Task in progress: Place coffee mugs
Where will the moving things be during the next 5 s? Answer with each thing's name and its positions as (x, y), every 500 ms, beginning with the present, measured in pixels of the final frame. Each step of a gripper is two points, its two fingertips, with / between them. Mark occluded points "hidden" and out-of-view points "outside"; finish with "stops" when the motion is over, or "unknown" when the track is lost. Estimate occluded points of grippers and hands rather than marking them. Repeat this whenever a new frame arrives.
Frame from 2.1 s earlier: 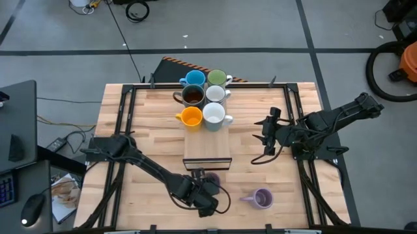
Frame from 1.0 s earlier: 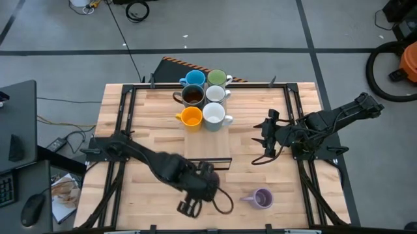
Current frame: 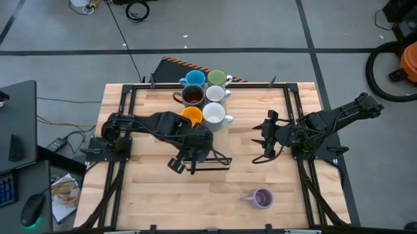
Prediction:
robot's left gripper: (197, 154)/(196, 155) (196, 155)/(195, 156) (197, 150)/(195, 155) (201, 145)/(201, 152) (200, 146)/(201, 152) (199, 142)/(199, 150) (201, 157)/(200, 165) (194, 161)/(193, 168) (188, 154)/(187, 160) (188, 149)/(189, 155) (188, 146)/(190, 152)

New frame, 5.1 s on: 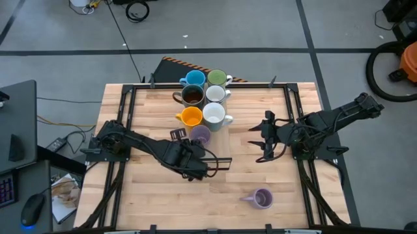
robot's left gripper: (188, 145)/(190, 152) (189, 146)/(190, 152) (189, 148)/(189, 155) (186, 153)/(186, 160) (186, 154)/(186, 161) (184, 154)/(184, 161) (193, 164)/(192, 172) (185, 160)/(185, 167) (183, 157)/(183, 165) (181, 151)/(182, 158) (178, 148)/(179, 155)
robot's right gripper: (248, 142)/(249, 131) (232, 152)/(232, 140) (217, 149)/(218, 138) (210, 150)/(211, 140) (209, 153)/(209, 142) (219, 152)/(219, 141) (232, 166)/(230, 155) (247, 177)/(244, 166) (262, 191)/(259, 180) (251, 204)/(244, 193) (248, 200)/(241, 191)

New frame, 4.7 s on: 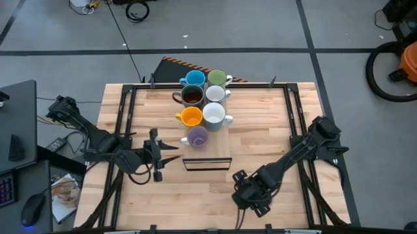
lavender mug: (260, 199) (260, 196) (260, 191) (261, 189) (261, 189) (261, 189) (261, 189) (261, 189) (261, 189) (261, 189) (260, 184)
robot's right gripper: (249, 205)/(243, 195) (246, 194)/(240, 184) (252, 178)/(249, 168) (259, 174)/(256, 165) (264, 175)/(261, 166) (270, 176)/(269, 167) (267, 191)/(265, 181) (277, 197)/(272, 188) (275, 197)/(269, 191) (273, 195)/(268, 190) (269, 193)/(268, 191)

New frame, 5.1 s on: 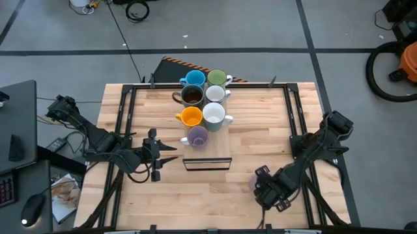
lavender mug: (260, 183) hidden (246, 144) (232, 138) (228, 139) (225, 140) stops
robot's right gripper: (269, 193)/(268, 191) (267, 173)/(266, 171) (252, 153)/(251, 151) (237, 148)/(237, 146) (232, 153)/(231, 151) (226, 150)/(225, 147) (226, 150)/(225, 148) (223, 150)/(223, 148) (225, 150)/(225, 148) stops

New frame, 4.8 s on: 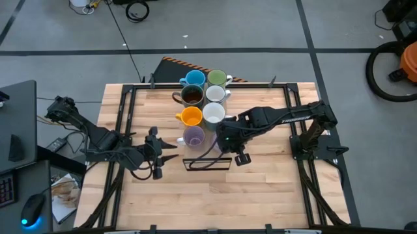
robot's left gripper: (178, 147)/(179, 154) (178, 149)/(179, 156) (178, 148)/(179, 156) (178, 149)/(179, 156) (176, 152)/(176, 159) (172, 145)/(172, 152) (166, 138)/(167, 145) (164, 135)/(164, 138) (165, 140)/(165, 141) stops
robot's right gripper: (228, 149)/(227, 147) (224, 149)/(223, 145) (222, 153)/(219, 145) (225, 150)/(222, 140) (245, 139)/(244, 129) (253, 140)/(253, 130) (254, 136)/(254, 127) (255, 127)/(255, 120) (257, 118)/(257, 113) (259, 108)/(261, 104) (259, 108)/(261, 104)

